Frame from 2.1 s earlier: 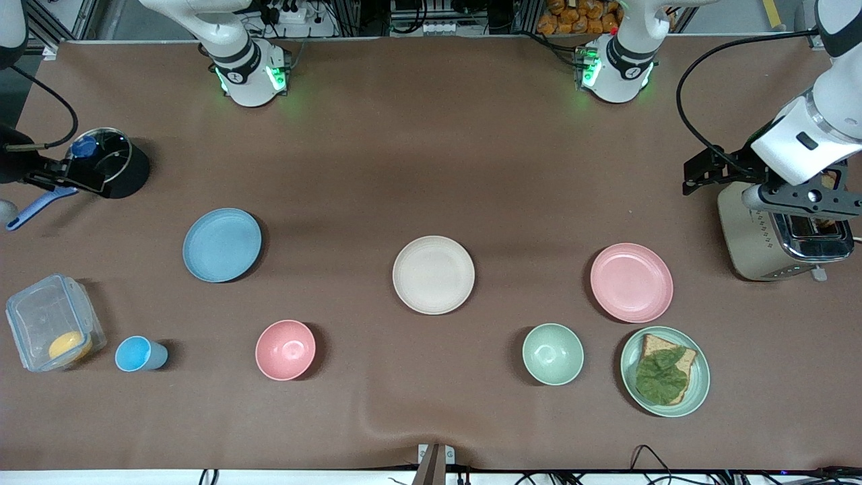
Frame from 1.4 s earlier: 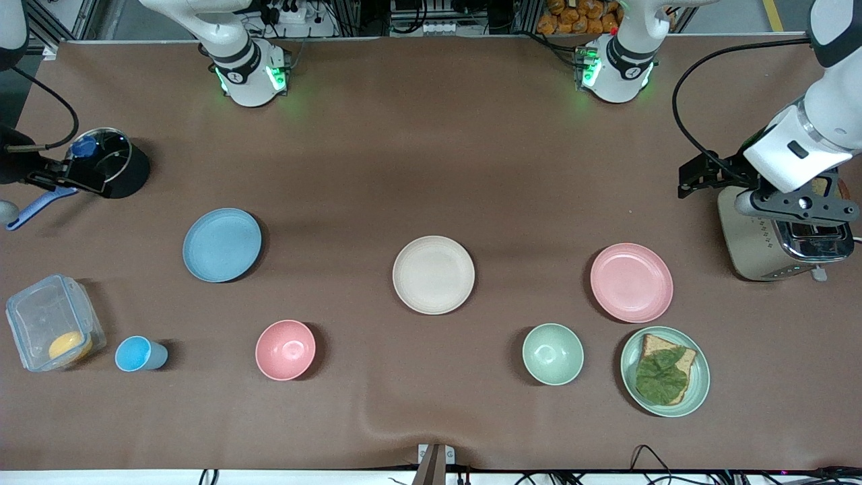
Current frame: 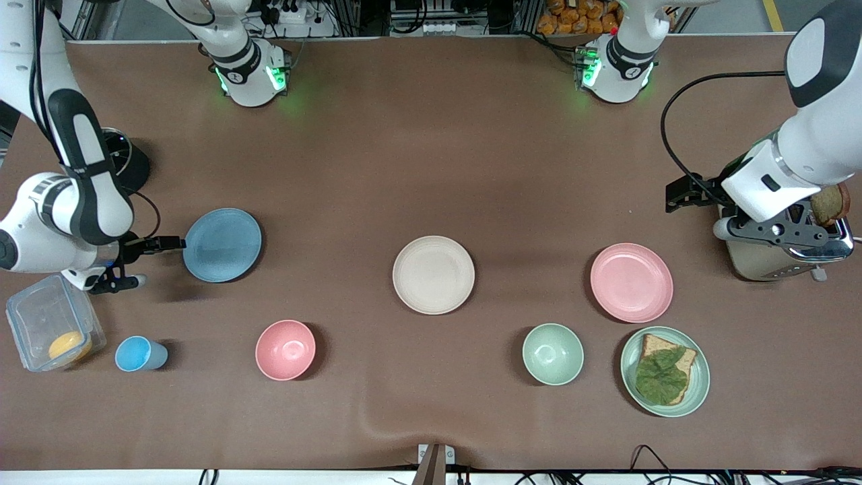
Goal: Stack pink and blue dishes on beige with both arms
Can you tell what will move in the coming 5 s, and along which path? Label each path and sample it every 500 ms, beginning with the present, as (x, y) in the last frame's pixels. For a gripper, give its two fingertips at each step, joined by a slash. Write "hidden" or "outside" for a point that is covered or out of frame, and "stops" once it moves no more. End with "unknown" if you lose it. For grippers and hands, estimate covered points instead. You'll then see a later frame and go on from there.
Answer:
blue plate: (222, 245) (222, 245) (223, 244) (225, 240) (222, 242) (224, 241) (225, 242) (225, 243) (227, 243) (235, 242) (248, 241)
pink plate: (632, 282) (632, 282) (632, 282) (632, 282) (632, 281) (631, 281) (616, 281) (580, 283) (492, 292) (453, 290) (442, 282)
robot's left gripper: (669, 208)/(720, 215) (669, 211)/(720, 218) (665, 242)/(709, 245) (663, 265)/(702, 266) (663, 274)/(695, 277) (660, 278)/(667, 279) (674, 279)/(676, 280) (617, 280)/(620, 280) (522, 285)/(524, 285) (476, 288)/(478, 288) (465, 274)/(467, 274)
robot's right gripper: (153, 249)/(183, 244) (171, 249)/(197, 244) (189, 242)/(195, 241) (190, 240)/(191, 239) (186, 241)/(187, 241) (187, 240)/(188, 240) (189, 241)/(190, 241) (188, 242)/(189, 242) (189, 242)/(190, 242) (194, 243)/(195, 243) (204, 241)/(205, 241)

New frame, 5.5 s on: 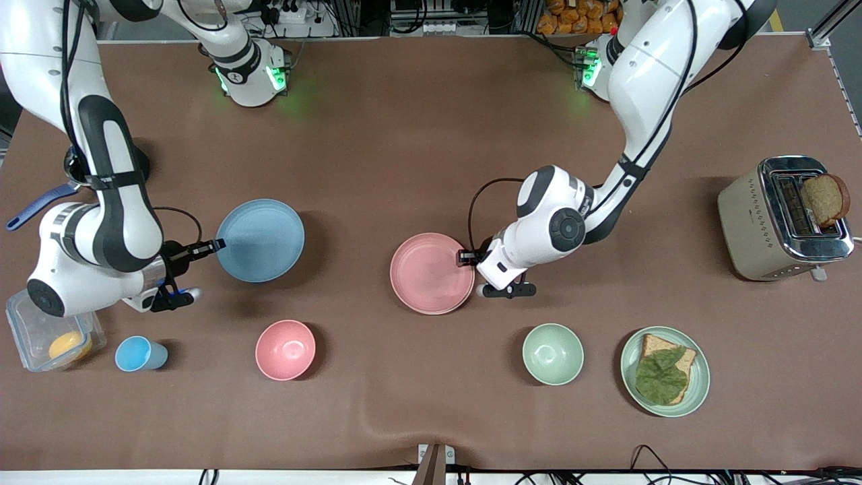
blue plate: (260, 240) (332, 240) (400, 246) (426, 259) (428, 266) (430, 269) stops
robot's left gripper: (459, 263)/(475, 263) (504, 270)/(543, 271) (572, 290)/(613, 293) (615, 278)/(661, 281) (676, 263)/(728, 261) (707, 256)/(761, 253) (726, 229)/(782, 227) (756, 187)/(815, 187) (729, 195)/(786, 197) stops
robot's right gripper: (221, 242)/(222, 242) (288, 239)/(289, 239) (366, 237)/(368, 237) (387, 251)/(389, 251) (386, 260)/(400, 260) (344, 270)/(378, 272) (221, 275)/(259, 276) (138, 264)/(181, 265) (59, 195)/(111, 197) (56, 187)/(109, 188) (58, 187)/(112, 188)

